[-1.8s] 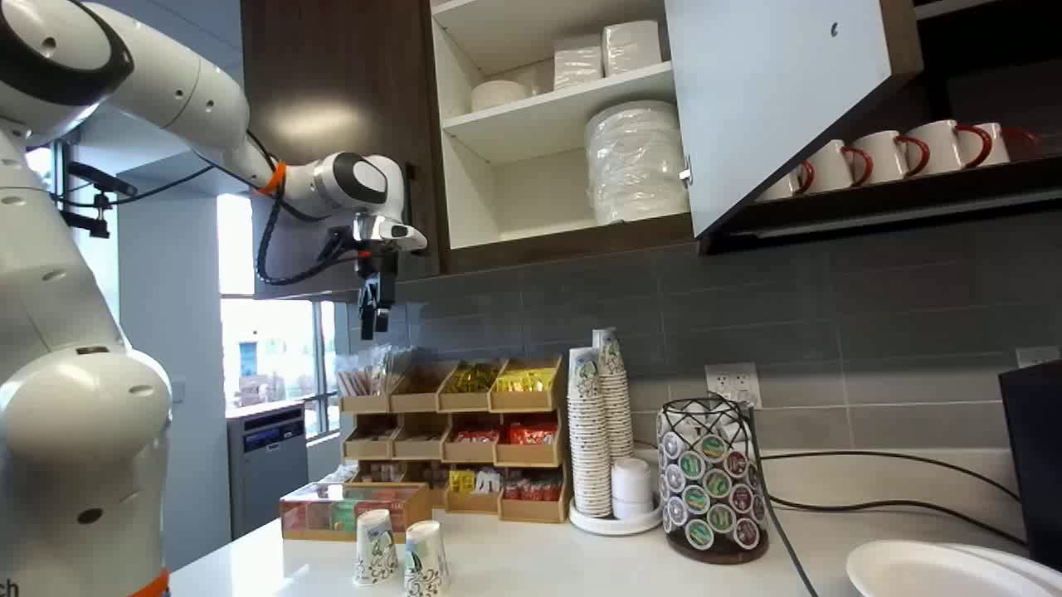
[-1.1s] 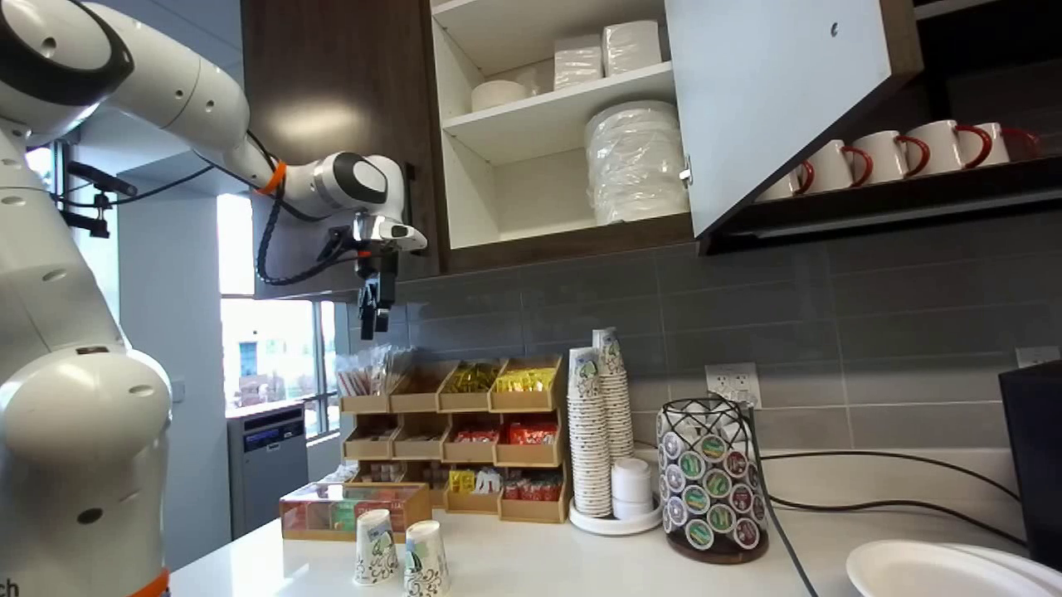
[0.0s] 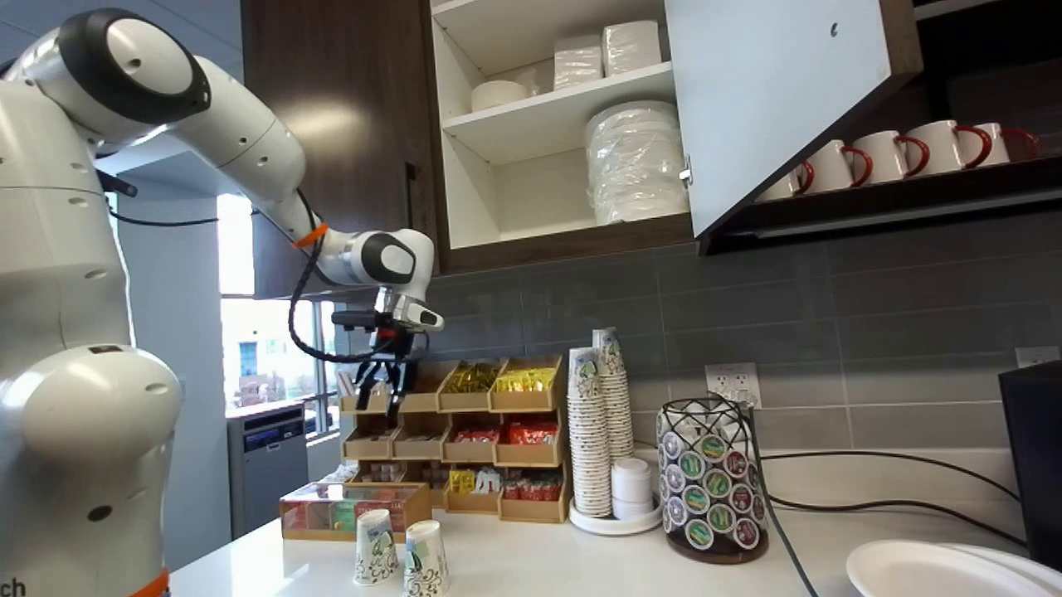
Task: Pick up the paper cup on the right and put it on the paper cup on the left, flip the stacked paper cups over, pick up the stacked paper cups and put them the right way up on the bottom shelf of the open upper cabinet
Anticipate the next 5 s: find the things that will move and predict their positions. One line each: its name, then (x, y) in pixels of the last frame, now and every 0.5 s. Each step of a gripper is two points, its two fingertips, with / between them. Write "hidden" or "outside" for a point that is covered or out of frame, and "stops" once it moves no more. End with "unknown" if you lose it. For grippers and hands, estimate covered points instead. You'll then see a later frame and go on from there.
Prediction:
patterned paper cup: (425, 559) (425, 559) (425, 559) (425, 559) (425, 559) (425, 559) (425, 559) (427, 557) (411, 521) (389, 486) (371, 476)
gripper: (392, 416)/(363, 410) (380, 459)/(347, 450) (382, 459)/(350, 450) (405, 494)/(370, 486) (424, 517)/(389, 509) (438, 527)/(404, 518) (439, 539)/(407, 530) (436, 541)/(412, 534) (426, 504)/(402, 503) (395, 457)/(370, 460) (381, 453)/(354, 456)

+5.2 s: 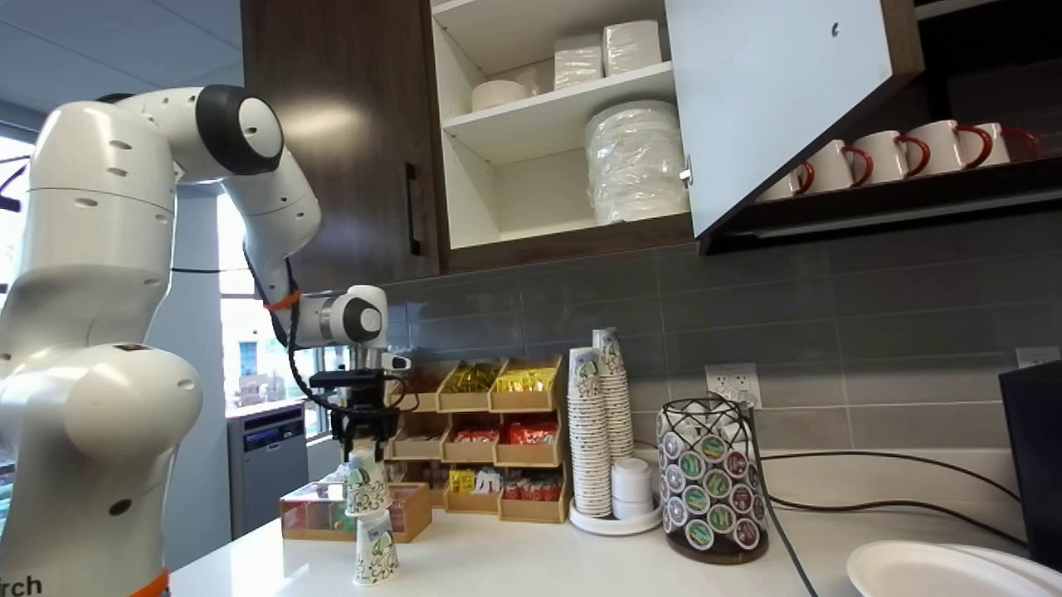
patterned paper cup: (367, 481) (371, 492) (374, 505) (375, 521) (376, 537) (396, 534) (421, 512) (432, 522) (440, 540) (452, 545) (463, 542)
patterned paper cup: (375, 547) (375, 547) (375, 547) (376, 546) (377, 546) (398, 539) (423, 517) (433, 527) (443, 544) (454, 548) (465, 545)
gripper: (379, 460)/(352, 461) (383, 473)/(355, 473) (390, 482)/(362, 481) (396, 499)/(357, 495) (386, 529)/(355, 524) (401, 523)/(374, 519) (427, 489)/(401, 494) (430, 494)/(406, 507) (439, 516)/(416, 531) (451, 513)/(422, 534) (455, 507)/(425, 528)

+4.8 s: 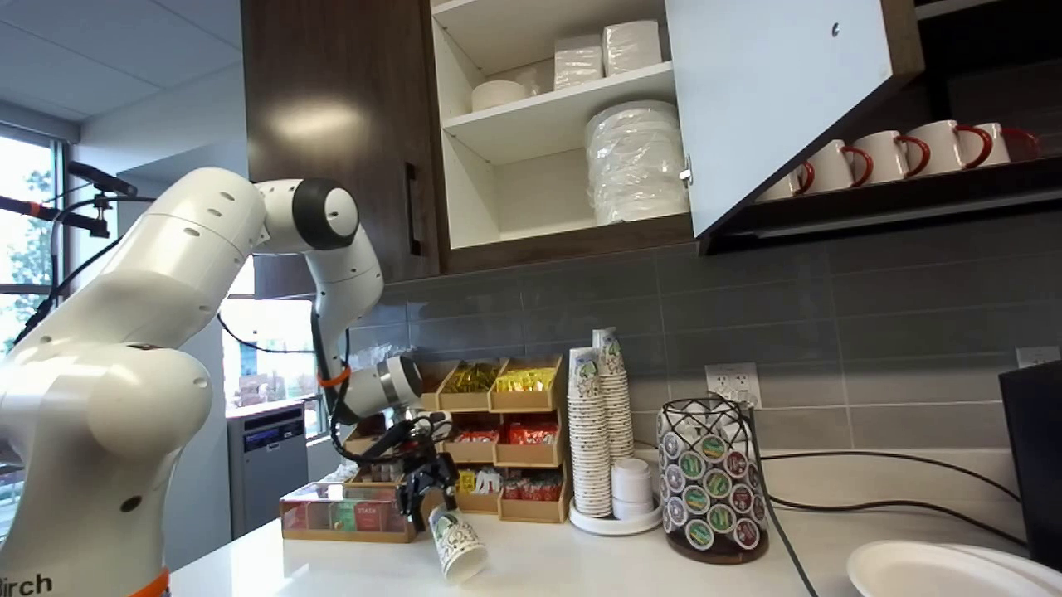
patterned paper cup: (456, 544) (474, 539) (491, 534) (502, 531) (496, 534) (485, 540) (480, 535) (475, 530) (470, 524) (468, 508) (466, 492)
patterned paper cup: (458, 547) (477, 541) (495, 535) (507, 531) (499, 534) (489, 540) (483, 534) (478, 527) (473, 521) (470, 504) (468, 487)
gripper: (454, 508)/(424, 530) (453, 512)/(424, 527) (453, 524)/(426, 526) (469, 529)/(450, 522) (493, 542)/(488, 521) (492, 559)/(502, 529) (478, 564)/(497, 532) (470, 552)/(483, 532) (476, 537)/(478, 535) (484, 507)/(484, 506) (479, 474)/(479, 473)

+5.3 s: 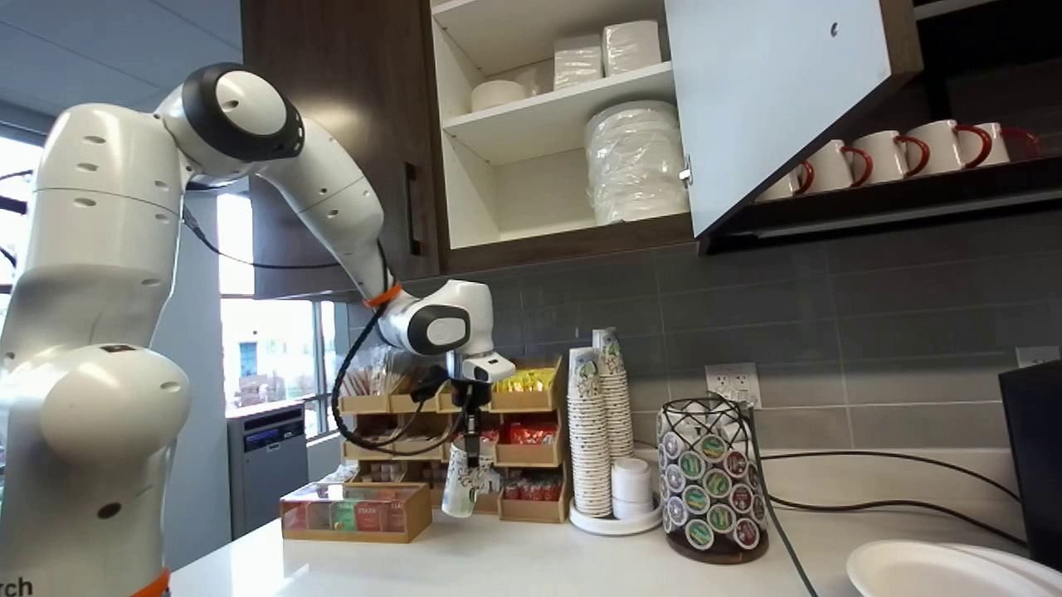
patterned paper cup: (465, 481) (473, 462) (480, 410) (475, 372) (466, 345) (462, 302) (451, 260) (450, 217) (466, 205) (480, 208) (494, 213)
patterned paper cup: (466, 476) (474, 457) (479, 405) (473, 367) (465, 340) (461, 298) (450, 257) (448, 214) (464, 202) (479, 205) (493, 210)
gripper: (474, 466)/(474, 465) (477, 457)/(477, 456) (492, 388)/(491, 387) (476, 329)/(475, 328) (475, 323)/(474, 323) (471, 279)/(470, 279) (461, 236)/(460, 237) (458, 193)/(457, 194) (475, 181)/(474, 181) (495, 188)/(494, 188) (507, 193)/(503, 194)

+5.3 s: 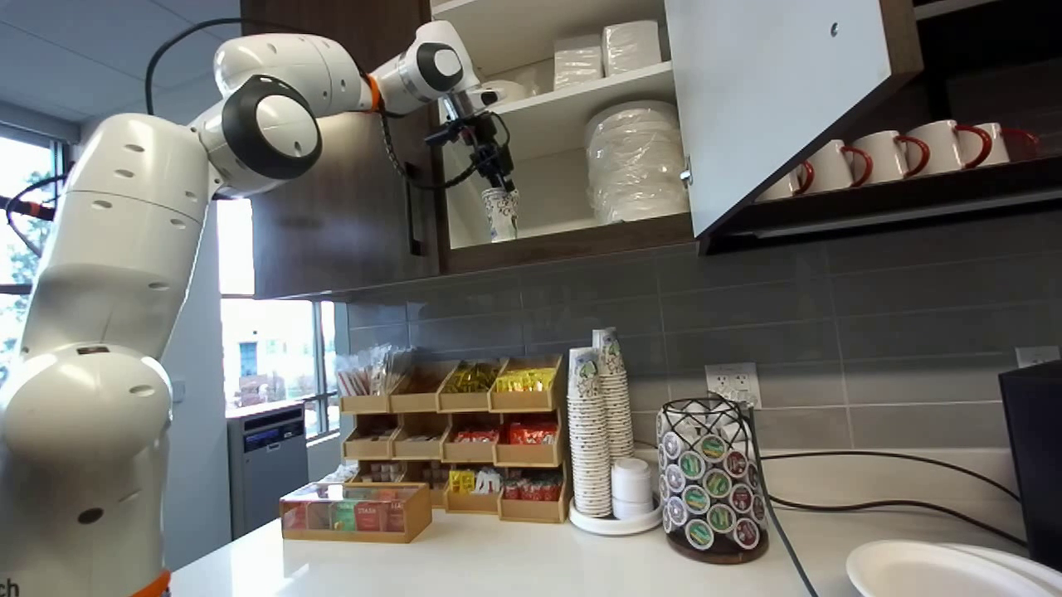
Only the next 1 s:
gripper: (513, 191)/(502, 192) (514, 171)/(496, 175) (504, 144)/(483, 153)

